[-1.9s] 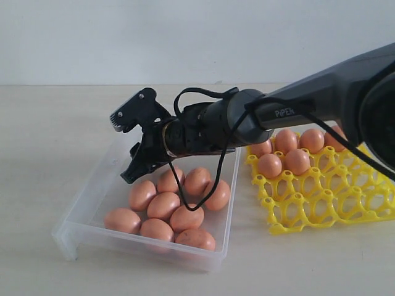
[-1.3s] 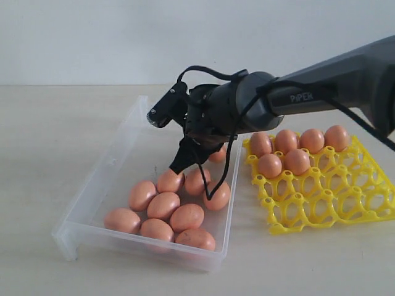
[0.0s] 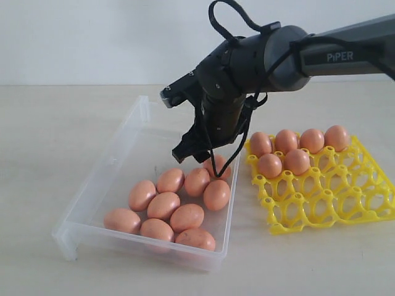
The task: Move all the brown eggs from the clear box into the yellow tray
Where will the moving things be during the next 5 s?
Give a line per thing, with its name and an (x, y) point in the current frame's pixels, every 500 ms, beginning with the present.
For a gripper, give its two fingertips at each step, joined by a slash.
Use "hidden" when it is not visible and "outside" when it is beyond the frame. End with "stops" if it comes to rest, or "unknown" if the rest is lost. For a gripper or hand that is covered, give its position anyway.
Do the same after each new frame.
brown egg: (217, 166) (215, 152) (214, 137) (212, 123) hidden hidden hidden (336, 140) (341, 122) (334, 139) (328, 152)
robot's right gripper: (199, 158)/(224, 140) (206, 173)/(227, 152) (208, 165)/(224, 150) (192, 124)/(211, 111) (285, 101)/(312, 95) (324, 119)/(353, 113) outside (276, 121)/(301, 114) (346, 121)/(372, 118) (333, 131)/(357, 130) (315, 152)/(337, 149)

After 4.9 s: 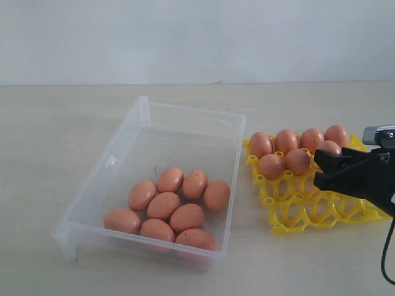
brown egg: (329, 153) (325, 147) (323, 146) (323, 150) (324, 155) (324, 159) stops
robot's right gripper: (317, 155)/(338, 153) (314, 150)/(336, 147) (312, 149)/(333, 146) (310, 149)/(336, 146) (314, 121)/(341, 117) (228, 127)/(250, 117) (183, 106)/(214, 97) (182, 159)/(213, 155) (183, 180)/(213, 177) (181, 185)/(210, 183) (184, 187)/(208, 182)

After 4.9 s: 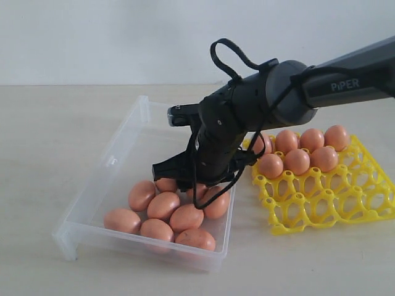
brown egg: (197, 188) (209, 140) hidden hidden hidden hidden hidden hidden hidden (378, 132) (370, 138)
brown egg: (167, 182) (179, 178) (206, 178) (214, 175) (220, 172) stops
robot's right gripper: (184, 187)/(209, 183) (189, 138)/(214, 130) (250, 117)/(277, 108) (336, 126)/(371, 122) (384, 131)/outside (365, 126)/outside outside (297, 144)/(320, 136) (338, 134)/(364, 130) (359, 135)/(388, 132) (351, 141)/(378, 139)

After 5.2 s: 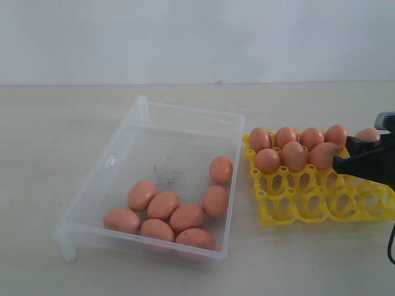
brown egg: (367, 141) (351, 146) (349, 149) (346, 155) (346, 155) (346, 155) (346, 155) (346, 155) hidden hidden (346, 155)
robot's right gripper: (349, 141)/(376, 139) (334, 148)/(359, 145) (333, 149)/(358, 145) (331, 136)/(364, 132) (276, 102)/(302, 94) (183, 134)/(213, 115) (177, 136)/(209, 121) (175, 175)/(205, 158) (149, 211)/(170, 178) (157, 221)/(165, 184) (154, 224)/(159, 187)

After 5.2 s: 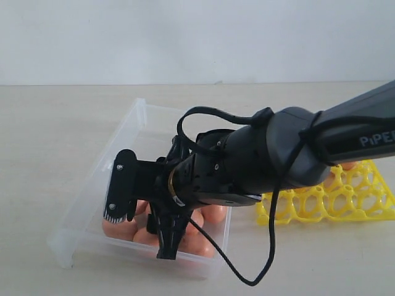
brown egg: (160, 211) (152, 210) hidden hidden hidden (273, 46) (306, 134) (286, 155) (267, 169) (268, 169) (269, 174)
clear plastic box: (157, 189) (150, 185) (148, 182) stops
robot's right gripper: (154, 221)/(159, 185) (145, 221)/(148, 194) (145, 210)/(150, 184) (126, 135)/(145, 118) (182, 39)/(205, 33) (259, 41)/(286, 33) (300, 130)/(327, 123) (261, 158)/(283, 151) (256, 165)/(277, 158) (258, 164)/(279, 158) (256, 164)/(283, 157)

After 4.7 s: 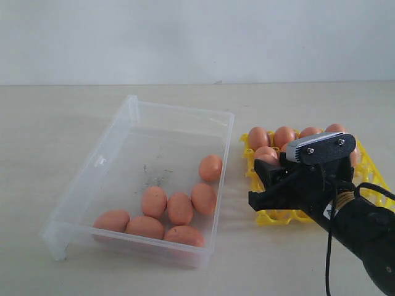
brown egg: (268, 168) (270, 178) stops
brown egg: (210, 168) (210, 168) (210, 168) (210, 168) (210, 168) (211, 168) (212, 171) (210, 174) (212, 174) (209, 166) (203, 143)
robot's right gripper: (258, 164)/(279, 158) (257, 163)/(284, 156) (188, 153)/(214, 142) (183, 136)/(211, 125) (181, 163)/(208, 153) (189, 172)/(216, 163) (197, 174)/(223, 164) (191, 174)/(215, 162) (194, 177)/(213, 158) (196, 183)/(211, 163) (190, 169)/(204, 153)

